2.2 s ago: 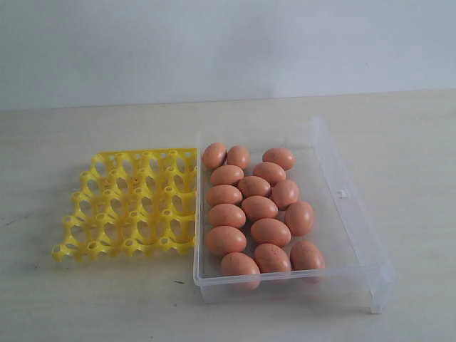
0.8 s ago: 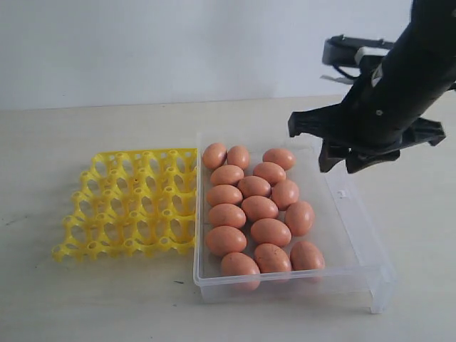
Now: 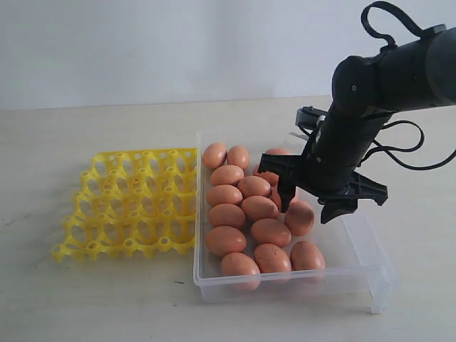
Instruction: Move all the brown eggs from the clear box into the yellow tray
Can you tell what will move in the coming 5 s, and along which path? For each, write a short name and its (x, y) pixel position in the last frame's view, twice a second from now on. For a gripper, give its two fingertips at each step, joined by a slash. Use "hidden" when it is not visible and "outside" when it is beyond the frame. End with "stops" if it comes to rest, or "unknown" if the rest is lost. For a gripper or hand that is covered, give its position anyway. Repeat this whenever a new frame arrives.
brown egg: (299, 218) (271, 168) (243, 119) (156, 110) (84, 130) (93, 150) (99, 162) stops
brown egg: (259, 209) (259, 209) (259, 209) (259, 209) (259, 209) (259, 209) (259, 209) (260, 209) (261, 211) (255, 206) (236, 190)
brown egg: (271, 232) (271, 232) (271, 232) (271, 232) (271, 232) (271, 232) (271, 232) (271, 232) (271, 233) (276, 229) (281, 225)
robot's right gripper: (284, 209)/(324, 220) (289, 214)/(321, 224) (259, 136)/(290, 135) (104, 113)/(133, 97) (70, 144)/(97, 129) (86, 154)/(111, 138) (129, 140)/(161, 120) (245, 207)/(278, 185) (261, 216)/(281, 188) (251, 233)/(269, 206) (240, 199)/(255, 176)

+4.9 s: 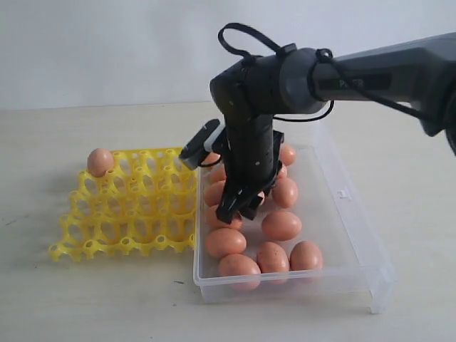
brown egg: (249, 199) (185, 154) (130, 122) (121, 132) hidden (128, 160) stops
brown egg: hidden hidden (256, 185) (256, 185) (256, 185) (256, 185) (256, 185) hidden hidden (147, 138) (143, 144)
brown egg: (280, 155) (280, 155) (280, 155) hidden hidden (280, 155) (280, 155) (279, 156) (273, 167) (265, 178) (265, 178)
brown egg: (272, 171) (273, 171) (273, 170) (273, 170) (273, 170) (273, 170) (273, 170) (268, 175) (252, 188) (249, 192) (249, 192)
brown egg: (284, 193) (283, 193) (283, 193) (283, 193) (283, 193) (283, 193) (283, 193) (295, 194) (292, 199) (289, 208) (290, 210)
robot's right gripper: (249, 218)/(264, 195) (140, 127)/(163, 108) (122, 144)/(148, 134) (112, 152)/(138, 144) (115, 153)/(148, 141) (251, 180)/(253, 146) (250, 203)/(246, 168) (248, 197)/(246, 170) (149, 111)/(174, 95) (133, 142)/(159, 135) (130, 147)/(156, 137)

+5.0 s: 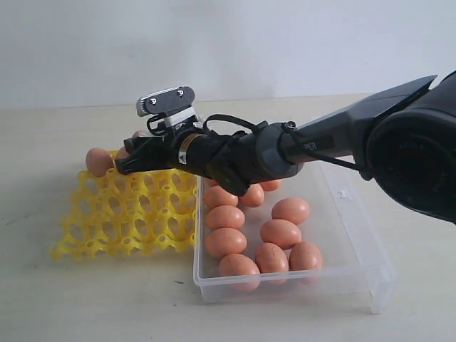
brown egg: (143, 144) (151, 155) (154, 160) stops
brown egg: (265, 178) (265, 178) (265, 178) (266, 178) (259, 166) (218, 120) (177, 135) (179, 146) (182, 156) stops
brown egg: (249, 192) (249, 192) (249, 192) (247, 195) (244, 200) (242, 198) (242, 198) (242, 198) (242, 198) (240, 196) (239, 195)
brown egg: (290, 210) (289, 209) (290, 209) (290, 210) (290, 210) (290, 210) (290, 210) (290, 210) (290, 210) (278, 199) (267, 188)
robot's right gripper: (130, 147)/(156, 137) (134, 160)/(166, 146) (181, 108)/(214, 89) (263, 171)/(290, 150) (257, 188)/(279, 171) (194, 112)/(220, 104) (169, 144)/(193, 135) (168, 148)/(197, 137) (250, 158)/(276, 135) (280, 215)/(291, 185) (285, 225)/(290, 197)

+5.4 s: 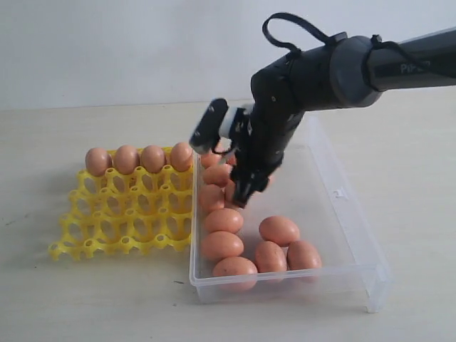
brown egg: (237, 193) (168, 176) (98, 158) (79, 164) (91, 180) stops
brown egg: (279, 231) (279, 231) (278, 232) (278, 232) (277, 232) (278, 232) (281, 234) (279, 232) (262, 222) (262, 218) (259, 220)
brown egg: (257, 180) (251, 182) (244, 185) (241, 186) (240, 185) (240, 185) (240, 185) (240, 185) (240, 185) hidden hidden
robot's right gripper: (247, 195)/(257, 169) (108, 116)/(137, 98) (63, 155)/(93, 142) (63, 164)/(92, 152) (73, 133)/(106, 122) (239, 178)/(262, 154) (243, 231)/(262, 206) (284, 252)/(300, 224) (289, 233)/(290, 232) (239, 217)/(254, 189) (220, 206)/(221, 175)

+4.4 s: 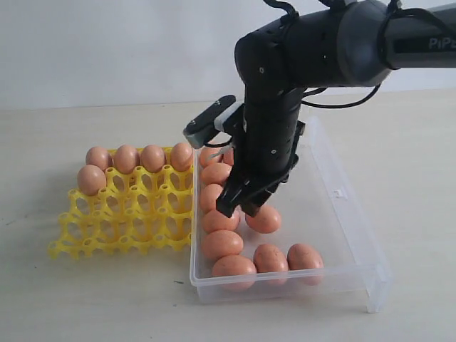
brown egg: (221, 220) (221, 220) hidden hidden hidden hidden hidden (123, 178) stops
brown egg: (263, 218) (260, 219) (256, 222) (251, 224) (248, 226) (246, 226) (244, 227) (244, 227) (244, 227) (247, 221) (233, 200)
robot's right gripper: (247, 214)/(267, 190) (220, 202)/(222, 171) (213, 222)/(214, 192) (220, 247)/(219, 217) (140, 124)/(161, 100) (98, 156)/(125, 140) (91, 168)/(122, 151) (169, 143)/(204, 124) (215, 209)/(250, 193) (234, 240)/(261, 224) (187, 151)/(213, 136)

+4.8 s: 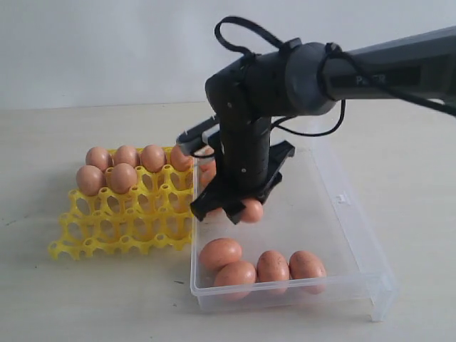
brown egg: (248, 209) (210, 187) (172, 164) (143, 151) (151, 177) stops
brown egg: (217, 177) (217, 177) (217, 177) (217, 177) (217, 177) (217, 177) hidden hidden (221, 187) stops
brown egg: (235, 280) (235, 280) (235, 280) (235, 280) (235, 280) (235, 280) (234, 278) (233, 275) (231, 271) stops
robot's right gripper: (234, 223)/(259, 205) (118, 118)/(146, 103) (126, 162)/(150, 145) (130, 160)/(156, 143) (148, 152)/(178, 130) (239, 201)/(234, 163) (217, 221)/(213, 184) (216, 216)/(214, 187) (152, 140)/(176, 121) (159, 163)/(183, 147) (163, 158)/(193, 141)

